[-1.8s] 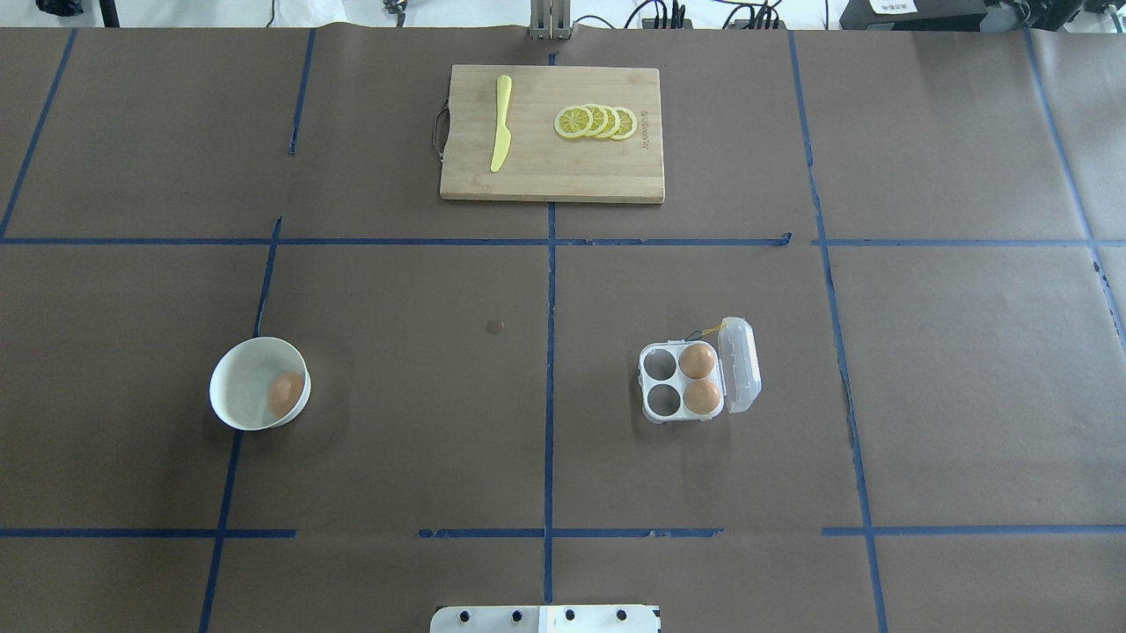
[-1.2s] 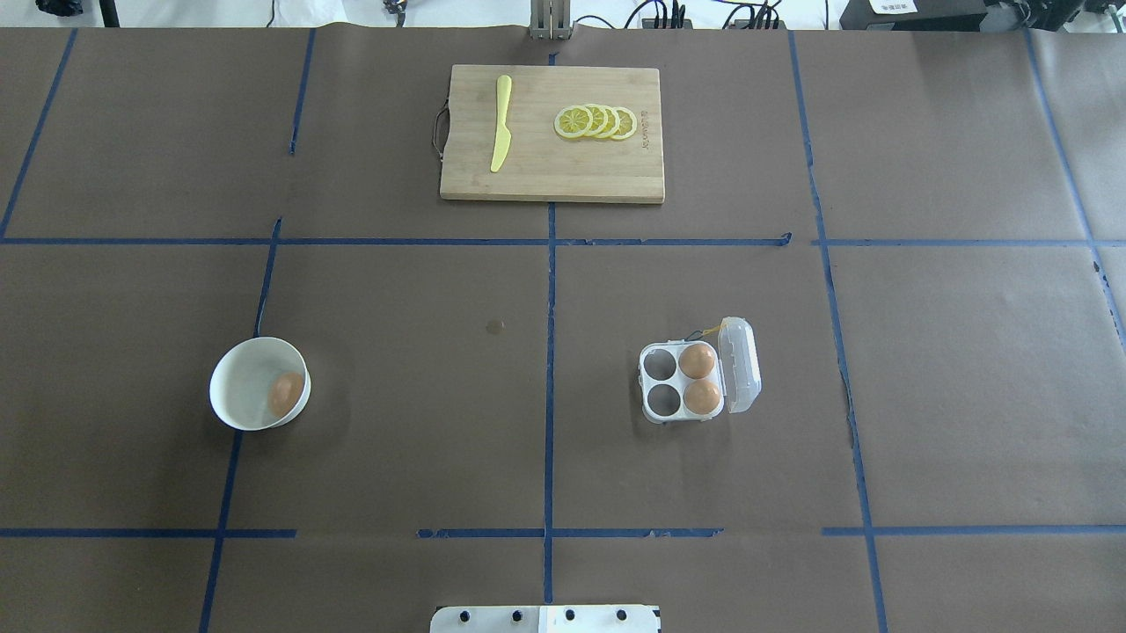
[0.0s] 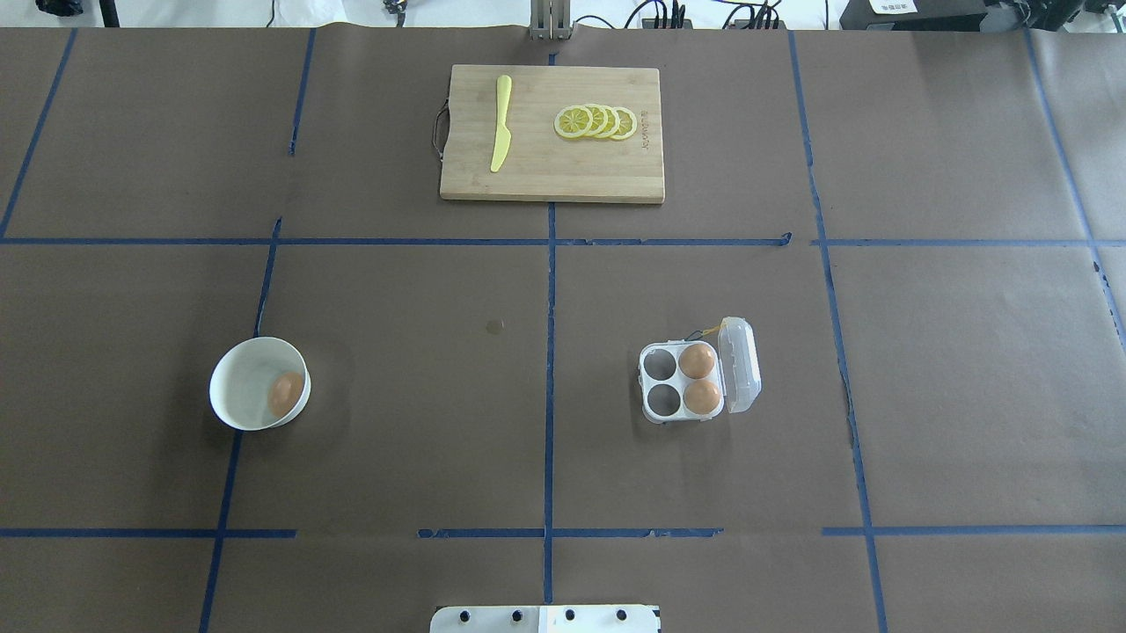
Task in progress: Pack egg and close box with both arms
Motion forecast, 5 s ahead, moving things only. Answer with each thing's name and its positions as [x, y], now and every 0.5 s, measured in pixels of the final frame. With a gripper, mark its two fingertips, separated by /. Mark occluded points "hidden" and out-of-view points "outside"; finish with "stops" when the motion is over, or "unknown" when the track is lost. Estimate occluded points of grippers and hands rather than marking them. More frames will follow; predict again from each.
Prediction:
brown egg: [285, 392] [285, 392] [285, 392] [285, 392] [285, 392] [285, 392] [285, 392] [288, 389] [290, 386] [281, 372] [266, 344]
robot's left gripper: outside outside [74, 220]/[123, 254] [188, 303]/[230, 316] [221, 345]/[264, 352] [232, 372]/[275, 380] [246, 387]/[288, 396] [255, 386]/[297, 395] [263, 384]/[303, 393] [269, 383]/[300, 391] [255, 364]/[283, 375]

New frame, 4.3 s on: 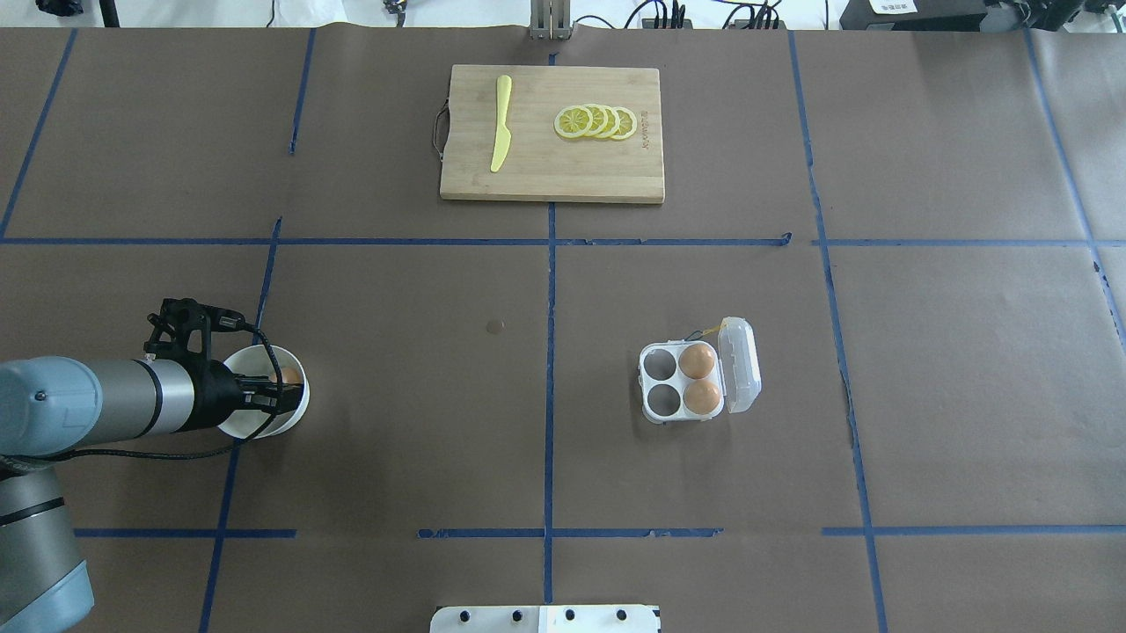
brown egg: [288, 385] [273, 357] [258, 329] [354, 277] [469, 274] [568, 332] [637, 355] [666, 365] [679, 374] [666, 399] [665, 399]
robot's left gripper: [264, 384]/[302, 392] [267, 379]/[296, 388] [244, 332]/[270, 349] [343, 274]/[364, 296] [463, 265]/[482, 293] [571, 326]/[590, 355] [636, 347]/[655, 376] [663, 352]/[682, 381] [668, 362]/[688, 391] [661, 354]/[692, 401] [649, 331]/[688, 389]

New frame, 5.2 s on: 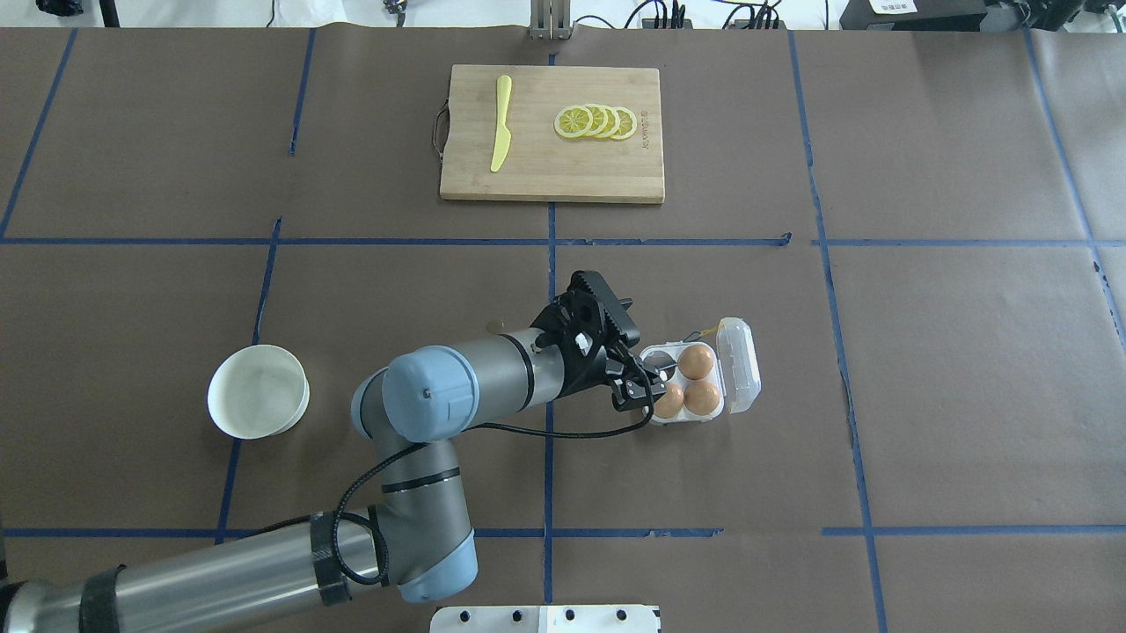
robot's left gripper: [625, 308]/[664, 364] [479, 236]/[521, 288] [235, 105]/[284, 161] outside/[37, 124] outside outside outside outside stops
robot's right gripper: outside outside outside outside outside outside [1033, 309]/[1092, 305] [911, 338]/[929, 338] [762, 337]/[762, 337] [694, 340]/[694, 340] [750, 312]/[750, 312]

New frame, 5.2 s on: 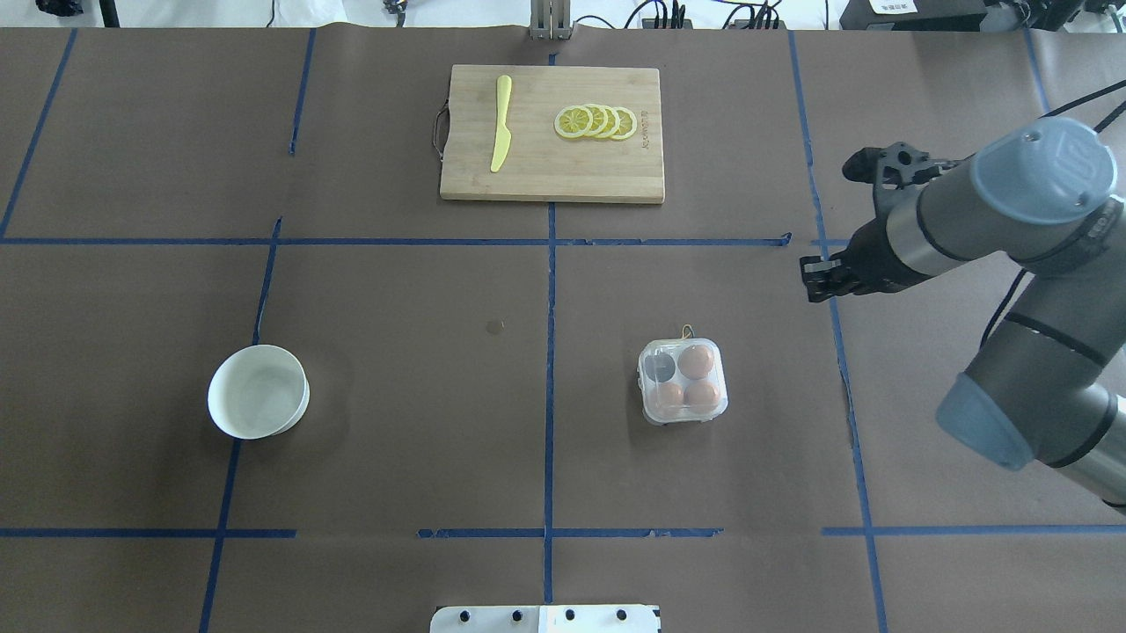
robot's right gripper: [800, 300]/[800, 300] [959, 289]/[968, 288] [1123, 279]/outside outside outside stops

